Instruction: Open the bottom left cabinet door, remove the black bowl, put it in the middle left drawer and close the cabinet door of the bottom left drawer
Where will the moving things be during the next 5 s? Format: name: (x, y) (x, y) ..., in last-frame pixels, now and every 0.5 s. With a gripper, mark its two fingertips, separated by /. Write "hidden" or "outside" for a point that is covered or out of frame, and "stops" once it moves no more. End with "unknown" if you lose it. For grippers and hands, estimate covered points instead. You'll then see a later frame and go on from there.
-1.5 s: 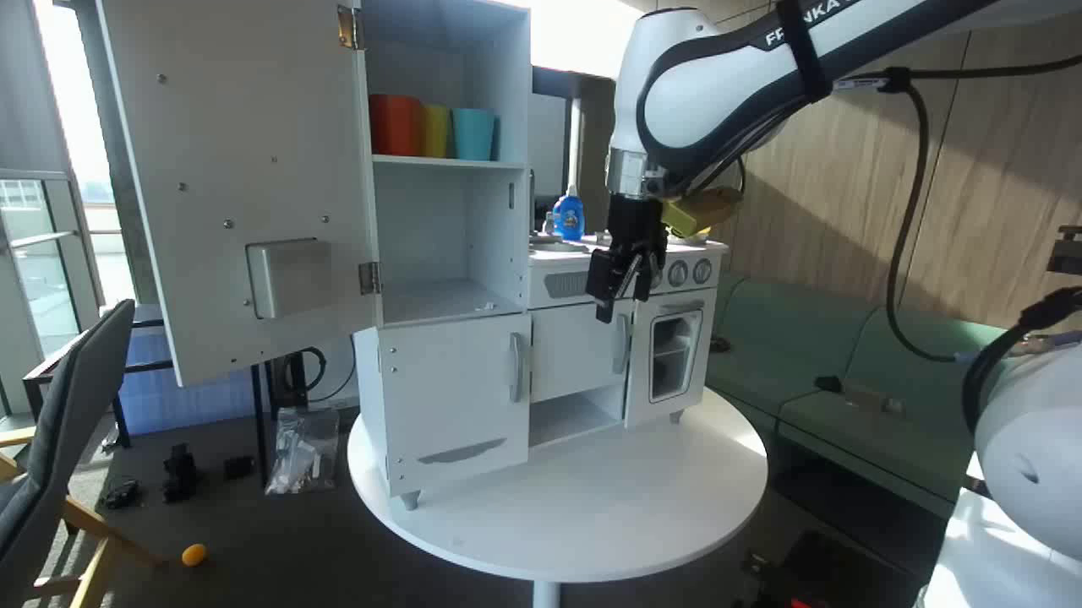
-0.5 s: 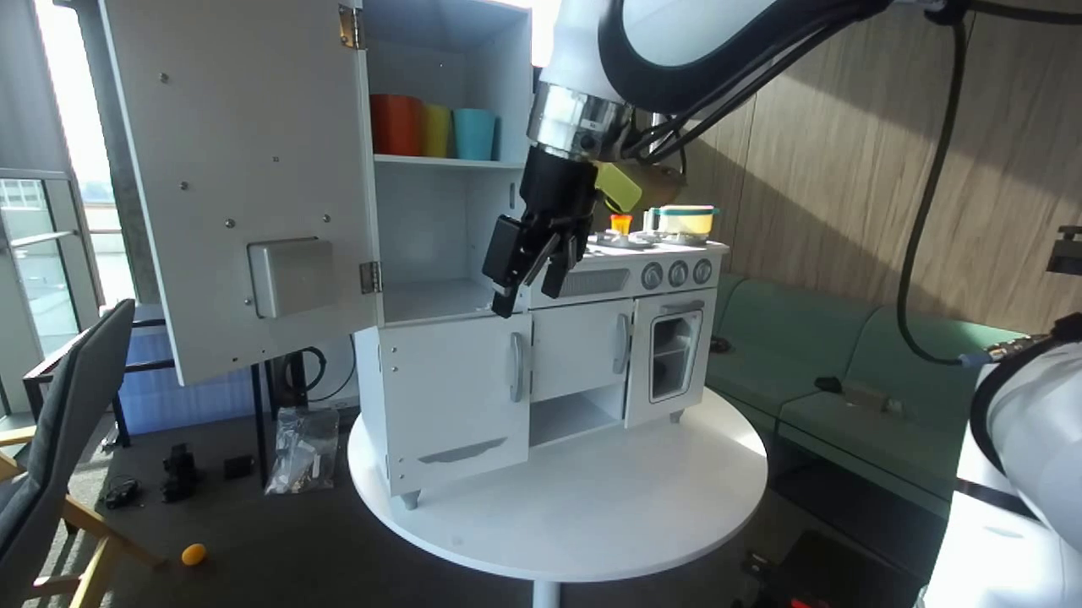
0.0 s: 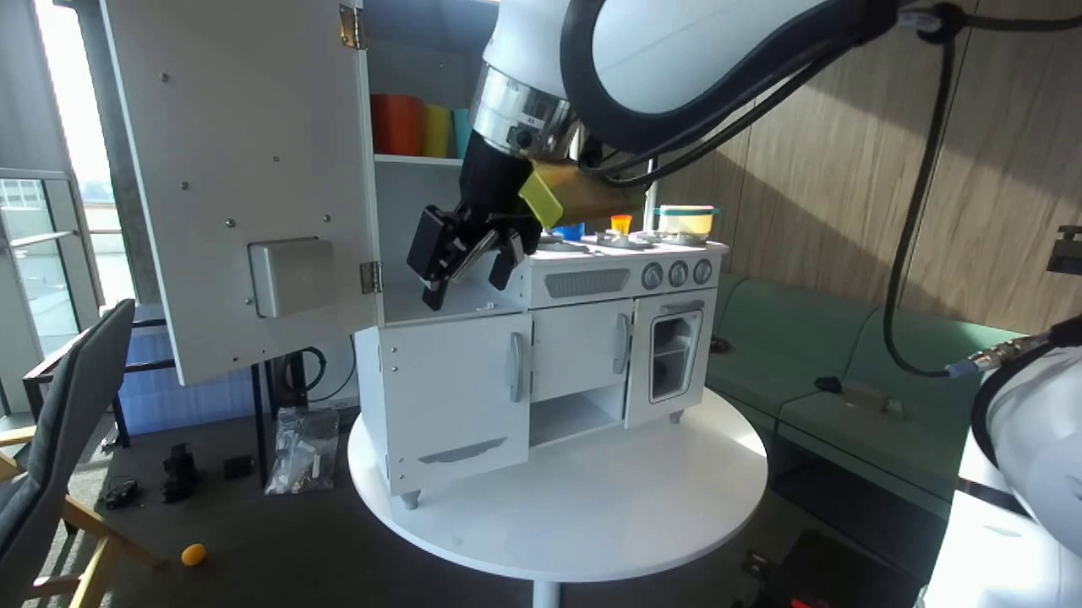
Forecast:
small white cabinet door with grey handle: (455, 402) (455, 402) (455, 402) (455, 402) (455, 402) (456, 403) (455, 409) (453, 420) (443, 431) (423, 443) (402, 456)
gripper: (494, 285)/(434, 305) (510, 332)/(458, 352) (533, 357)/(489, 374) (541, 364)/(503, 383) (525, 354)/(490, 373) (517, 358)/(480, 373) (526, 372)/(484, 383) (578, 338)/(545, 360) (579, 290)/(547, 313) (577, 349)/(542, 372) (616, 363)/(579, 384)

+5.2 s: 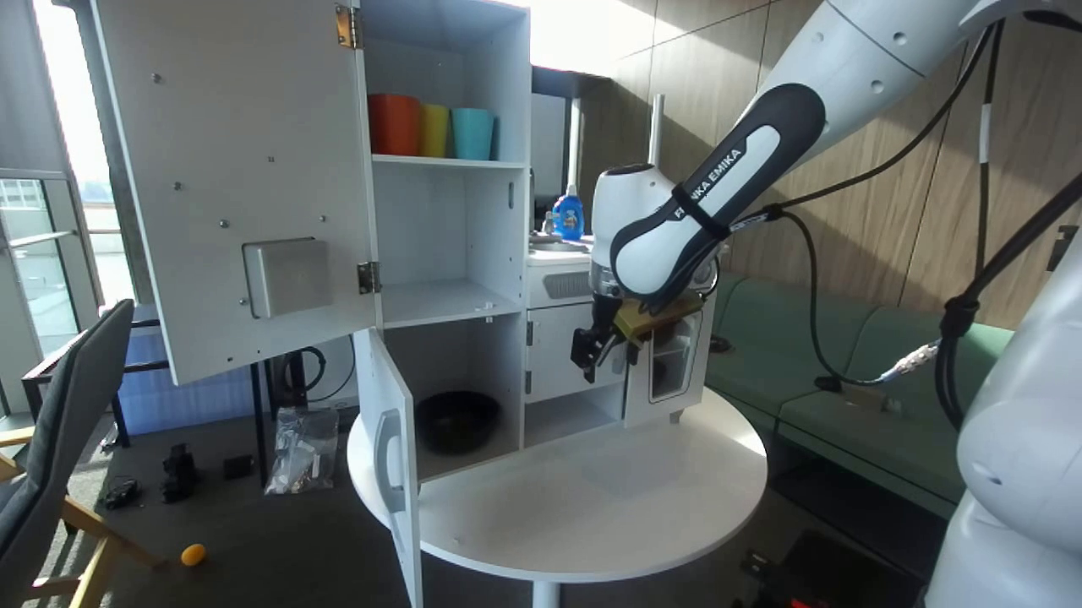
small white cabinet door with grey handle: (394, 461) (363, 464) (331, 467) (306, 469) stops
gripper: (629, 362)/(591, 380) (638, 360)/(598, 374) (636, 375)/(595, 391) (629, 425)/(576, 434) (593, 447)/(530, 443) (541, 461)/(484, 439) (508, 444)/(459, 417) (494, 459)/(450, 434) (478, 472)/(440, 445) (476, 461)/(442, 431) (480, 450)/(449, 418)

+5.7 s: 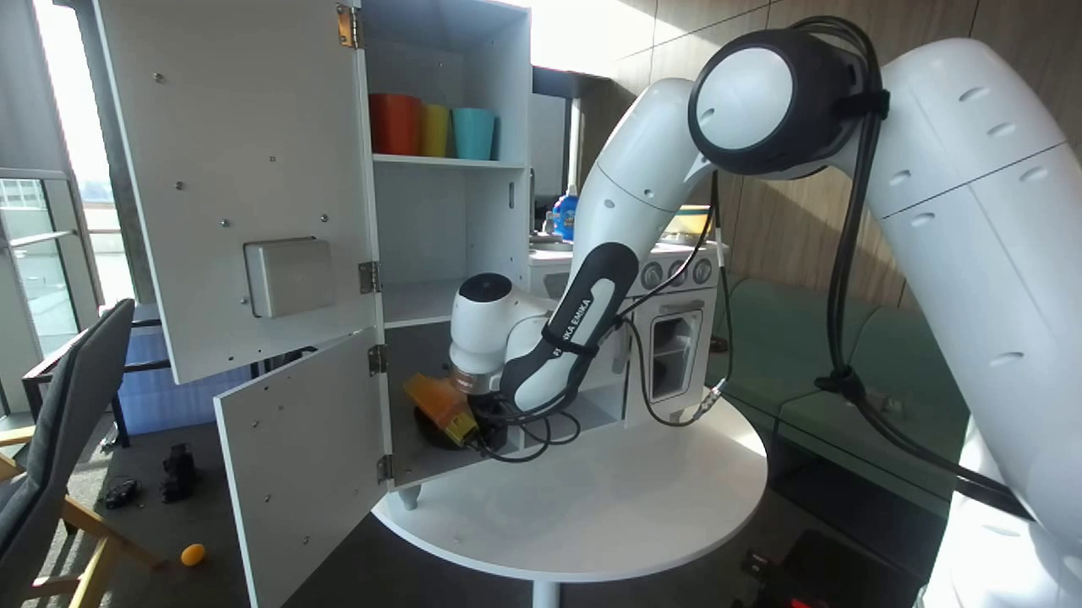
black bowl: (456, 421) (443, 425) (441, 425) (455, 424) (467, 431) (480, 428) (496, 389) (501, 352) (482, 320) (463, 288) (441, 269)
gripper: (486, 453)/(455, 424) (475, 452)/(461, 440) (474, 445)/(472, 444) (492, 437)/(490, 436) (508, 432)/(506, 430) (529, 445)/(527, 444) (558, 410)/(555, 409) (567, 338)/(564, 338) (536, 294)/(533, 293) (519, 287)/(517, 286) (495, 274)/(492, 274)

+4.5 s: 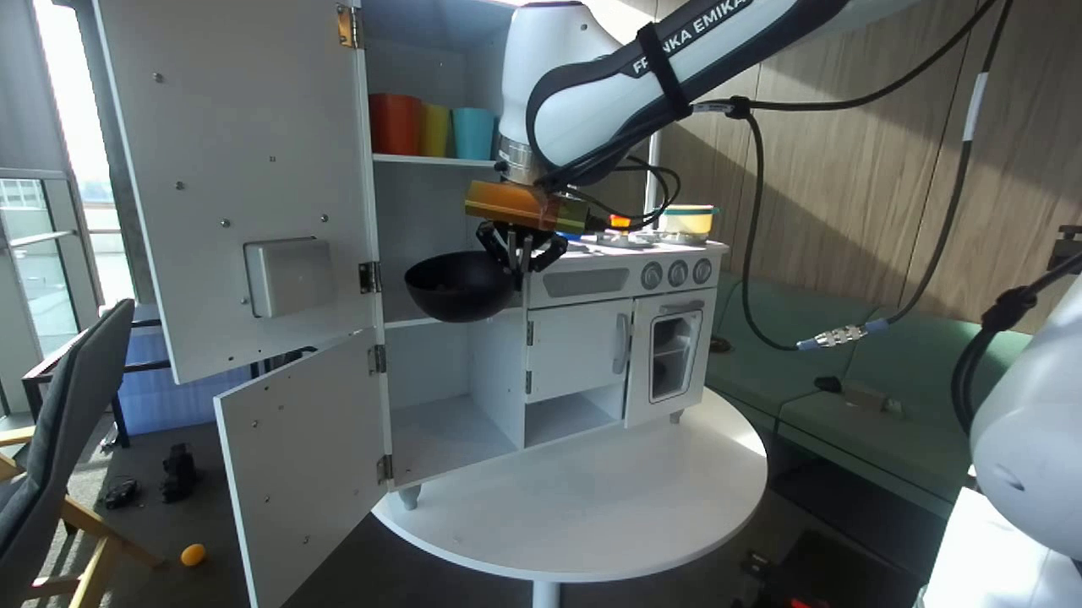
black bowl: (462, 285) (441, 269) (435, 278) (435, 282) (435, 282) hidden hidden hidden hidden (435, 282) (435, 282)
gripper: (518, 287)/(515, 286) (493, 273)/(491, 273) (480, 284)/(477, 283) (487, 284)/(467, 278) (529, 272)/(480, 261) (558, 318)/(494, 315) (508, 370)/(424, 378) (455, 362)/(374, 360) (372, 370)/(291, 364) (303, 386)/(220, 375) (294, 411)/(213, 402)

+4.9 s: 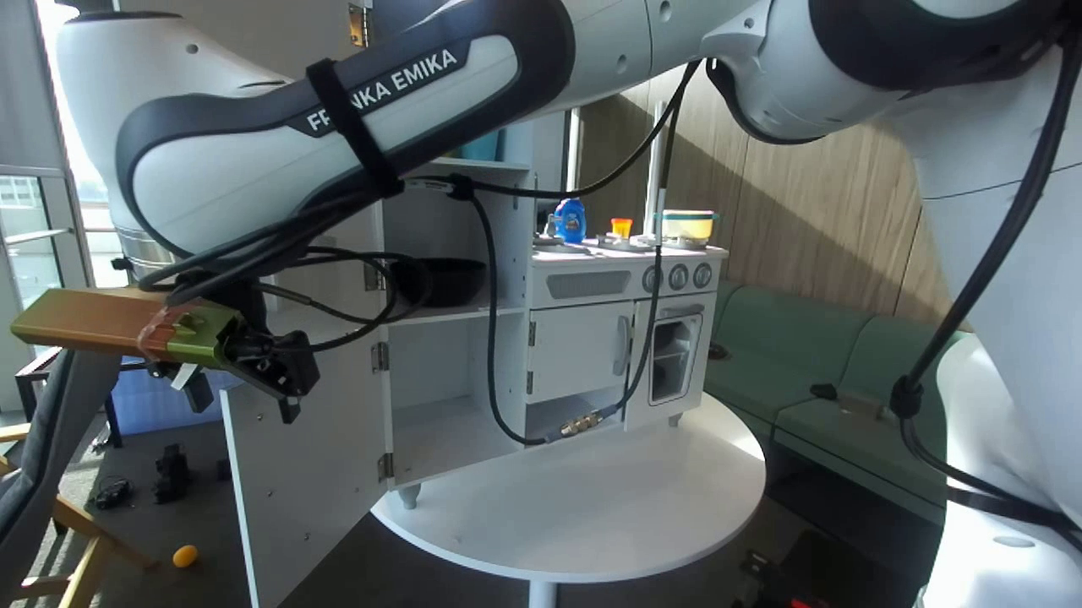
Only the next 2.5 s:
small white cabinet door with grey handle: (306, 469) (306, 469) (338, 471) (436, 436) (448, 422) (454, 408)
gripper: (291, 414)/(210, 404) (324, 380)/(249, 374) (395, 386)/(330, 388) (483, 346)/(421, 360) (544, 334)/(488, 355) (535, 315)/(472, 337)

